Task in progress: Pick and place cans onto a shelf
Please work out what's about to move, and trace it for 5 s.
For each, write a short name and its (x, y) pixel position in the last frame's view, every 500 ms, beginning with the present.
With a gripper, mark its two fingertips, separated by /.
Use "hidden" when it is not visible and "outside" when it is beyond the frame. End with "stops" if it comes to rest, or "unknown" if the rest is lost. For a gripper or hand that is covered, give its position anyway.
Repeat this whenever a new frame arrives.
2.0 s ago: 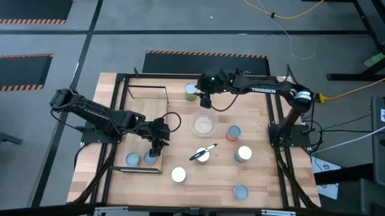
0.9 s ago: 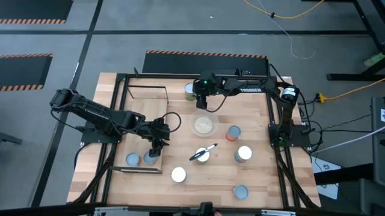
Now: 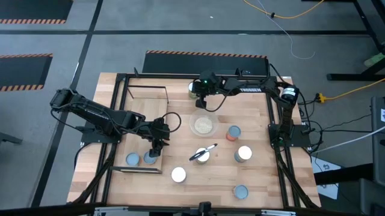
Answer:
green can: (194, 91) (189, 88) (176, 97) (164, 97) (160, 102) (160, 106) (161, 107) (162, 107) (162, 107) (162, 107) hidden
robot's left gripper: (170, 141)/(169, 145) (169, 140)/(169, 144) (164, 137)/(163, 142) (157, 133)/(155, 137) (156, 132)/(155, 136) (156, 132)/(155, 136) (156, 132)/(155, 136) (156, 132)/(155, 136) (156, 132)/(155, 136) (162, 127)/(161, 132) (172, 115)/(173, 119)
robot's right gripper: (192, 92)/(192, 92) (187, 90)/(187, 90) (175, 99)/(175, 99) (164, 98)/(164, 98) (160, 104)/(160, 104) (160, 108)/(160, 108) (162, 109)/(162, 108) (162, 109)/(162, 108) (162, 109)/(162, 108) (176, 102)/(176, 100) (196, 96)/(196, 94)

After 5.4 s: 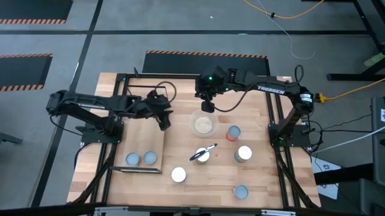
robot's left gripper: (171, 107)/(173, 111) (167, 105)/(169, 108) (166, 107)/(168, 110) (164, 107)/(166, 110) (163, 109)/(163, 109) (154, 110)/(154, 110) (142, 110)/(142, 110) (138, 105)/(138, 105) stops

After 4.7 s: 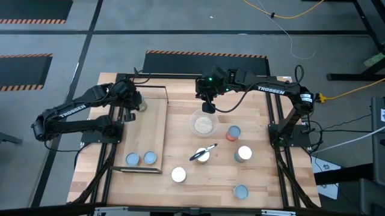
robot's left gripper: (139, 105)/(139, 106) (139, 104)/(139, 107) (138, 102)/(139, 105) (140, 99)/(141, 101) (139, 97)/(142, 100) (140, 97)/(144, 101) (141, 98)/(144, 101) (142, 99)/(145, 103) (142, 101)/(144, 103) (141, 103)/(141, 103) (139, 105)/(139, 105)

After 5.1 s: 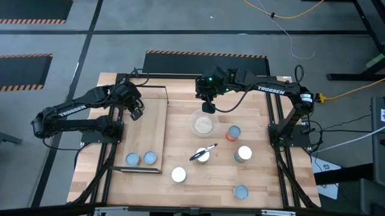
robot's left gripper: (139, 104)/(139, 105) (138, 103)/(140, 106) (139, 101)/(142, 105) (143, 102)/(145, 105) (149, 111)/(149, 115) (150, 118)/(150, 123) (150, 121)/(150, 125) stops
robot's right gripper: (196, 98)/(196, 96) (196, 98)/(196, 96) (196, 101)/(196, 99) (195, 102)/(196, 99) (189, 130)/(187, 123) (180, 174)/(177, 166) (180, 186)/(177, 178) (181, 186)/(179, 178) (183, 184)/(181, 176) (182, 182)/(181, 178) (182, 180)/(182, 180)

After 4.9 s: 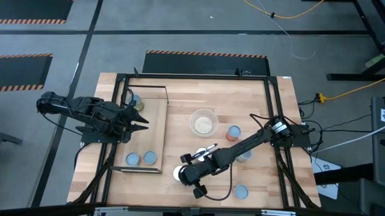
silver-topped grey can: (180, 174) (180, 174) (176, 163) (167, 129) (160, 109) (157, 104) (158, 108) stops
robot's right gripper: (182, 181)/(182, 180) (181, 180)/(181, 180) (178, 169)/(178, 169) (170, 135)/(170, 135) (166, 111)/(166, 110) (163, 108)/(163, 108) (164, 111)/(164, 111) (165, 113)/(164, 113) (163, 112)/(163, 111) (162, 111)/(161, 110) (160, 111)/(159, 110)

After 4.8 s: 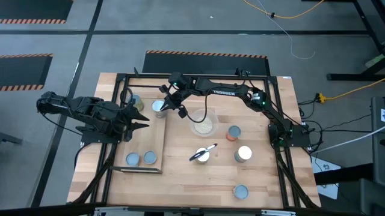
robot's left gripper: (150, 121)/(149, 125) (150, 121)/(150, 125) (158, 111)/(159, 116) (161, 109)/(161, 114) (156, 109)/(156, 113) (157, 109)/(157, 113) (157, 109)/(157, 110) (155, 106)/(155, 106) (155, 105)/(155, 107) (156, 102)/(157, 105) (156, 106)/(156, 109)
robot's right gripper: (161, 111)/(160, 110) (161, 108)/(160, 107) (183, 104)/(182, 103) (200, 114)/(199, 113) (195, 112)/(195, 111) (195, 112)/(195, 111) (196, 112)/(195, 111) (196, 112)/(195, 111) (196, 112)/(196, 111) (209, 112)/(208, 111) (209, 121)/(209, 120)

